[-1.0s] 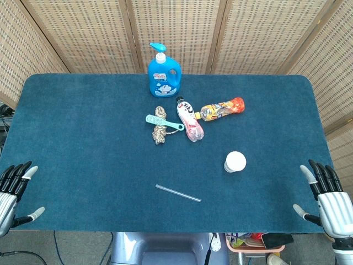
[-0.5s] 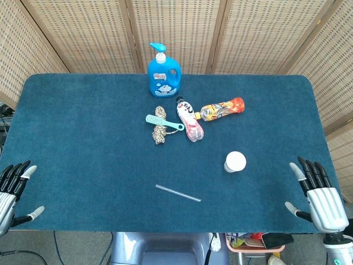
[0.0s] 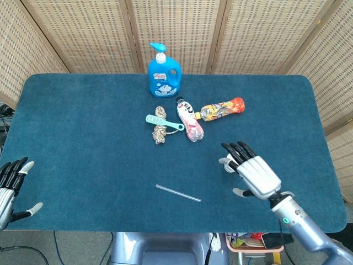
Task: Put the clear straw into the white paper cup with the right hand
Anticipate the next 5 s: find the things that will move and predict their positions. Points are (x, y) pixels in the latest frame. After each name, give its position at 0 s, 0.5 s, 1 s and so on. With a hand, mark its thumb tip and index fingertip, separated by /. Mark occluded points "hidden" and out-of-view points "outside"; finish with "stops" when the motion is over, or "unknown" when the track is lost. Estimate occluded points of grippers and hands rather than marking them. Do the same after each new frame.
right robot hand: (233, 189)/(219, 161) (201, 195)/(188, 176) (190, 200)/(178, 184) (190, 203)/(178, 188) (194, 201)/(182, 187) (196, 197)/(184, 184) (190, 195)/(180, 182) (178, 193)/(173, 183) (174, 194)/(171, 185) (173, 193)/(171, 186) (170, 194)/(168, 189)

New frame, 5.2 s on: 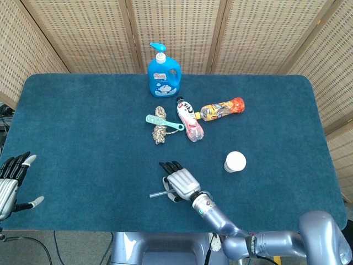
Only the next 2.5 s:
clear straw: (173, 190) (183, 161) (218, 142) (229, 147) (227, 149) (227, 155)
right robot hand: (169, 194)/(167, 189) (178, 162)/(178, 158) (213, 141)/(215, 137) (224, 147)/(226, 143) (224, 149)/(225, 146) (220, 157)/(224, 149)

